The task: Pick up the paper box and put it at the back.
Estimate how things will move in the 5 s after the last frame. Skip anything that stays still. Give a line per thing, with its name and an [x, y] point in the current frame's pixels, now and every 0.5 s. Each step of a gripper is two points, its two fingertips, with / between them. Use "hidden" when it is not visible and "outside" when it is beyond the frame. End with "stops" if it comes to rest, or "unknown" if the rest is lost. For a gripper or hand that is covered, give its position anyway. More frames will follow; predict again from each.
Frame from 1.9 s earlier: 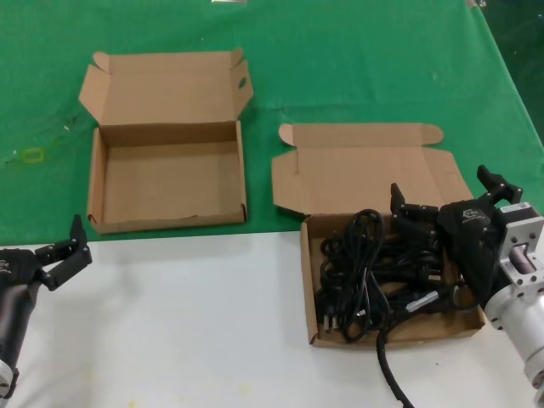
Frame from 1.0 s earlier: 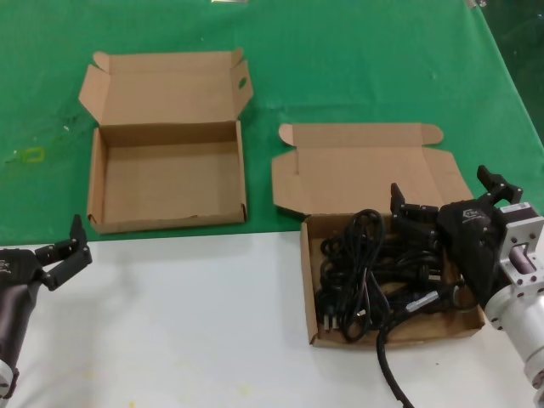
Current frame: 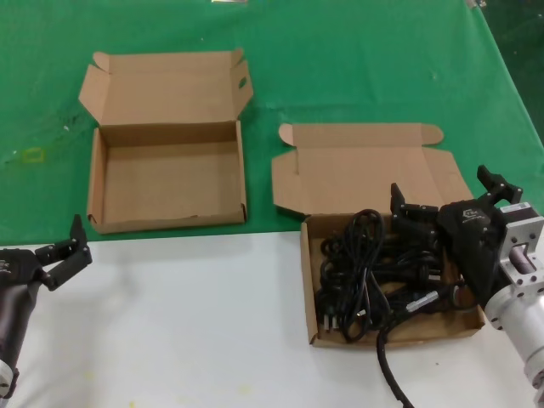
robot's left gripper: outside/[92, 207] outside/[92, 207] outside/[92, 207] outside/[91, 206] [2, 205]/[86, 203] [19, 199]/[73, 198] [38, 195]/[57, 195] [44, 195]/[52, 195] stops
robot's right gripper: [408, 175]/[495, 162] [408, 175]/[495, 162] [408, 175]/[495, 162] [399, 166]/[488, 149] [387, 181]/[472, 118] [372, 245]/[412, 155] [365, 249]/[379, 167] [374, 254]/[376, 182] [374, 254]/[372, 205] [379, 261]/[375, 233] [379, 263]/[375, 228]

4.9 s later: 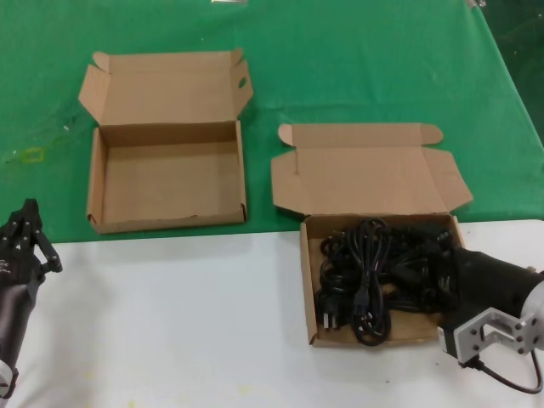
open cardboard box: [380, 234] [374, 233] [368, 230] [366, 229] [366, 229] [366, 229] [366, 229] [366, 229] [363, 229] [360, 227] [356, 225]
bundled black power cord: [369, 280] [359, 282] [350, 276] [347, 270] [347, 270] [346, 270] [346, 271] [347, 272] [339, 271] [332, 270] [326, 270]
bundled black power cord: [381, 258] [375, 256] [369, 254] [368, 253] [368, 253] [368, 253] [368, 253] [368, 253] [365, 253] [360, 251] [355, 249]
bundled black power cord: [383, 301] [376, 299] [369, 296] [367, 295] [367, 295] [367, 295] [367, 295] [367, 295] [362, 294] [357, 292] [351, 292]
robot's right gripper: [384, 261]/[379, 231] [358, 268]/[352, 226] [352, 265]/[347, 230] [352, 256]/[350, 239] [355, 247]/[355, 241] [355, 236]/[354, 225] [348, 246]/[342, 214] [352, 258]/[339, 204] [340, 266]/[325, 204] [338, 271]/[324, 220] [330, 271]/[321, 242]

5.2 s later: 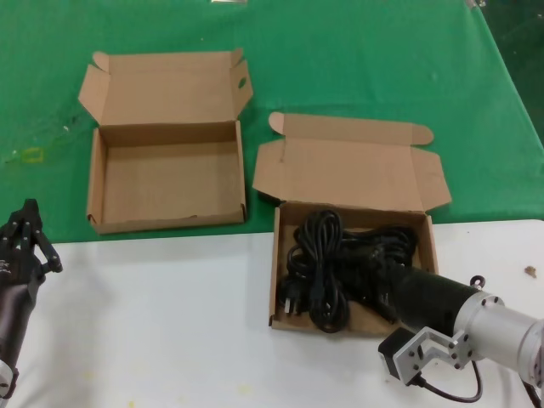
bundled black power cord: [323, 270] [324, 266] [302, 208] [232, 126] [190, 146] [178, 156] stops
robot's left gripper: [45, 195]/[51, 194] [45, 195]/[51, 194] [45, 195]/[51, 194] [45, 195]/[51, 194] [45, 195]/[51, 194] [45, 195]/[51, 194] [45, 195]/[51, 194] [45, 195]/[51, 195] [41, 195]/[55, 195] [29, 197]/[66, 196] [10, 202]/[80, 200]
robot's right gripper: [327, 270]/[321, 250] [328, 259]/[325, 251] [314, 202]/[312, 193] [237, 111]/[238, 102] [182, 133]/[183, 124] [177, 127]/[180, 110] [264, 86]/[294, 42] [454, 103]/[541, 50] [441, 118]/[540, 64] [434, 131]/[534, 87] [428, 146]/[524, 113]

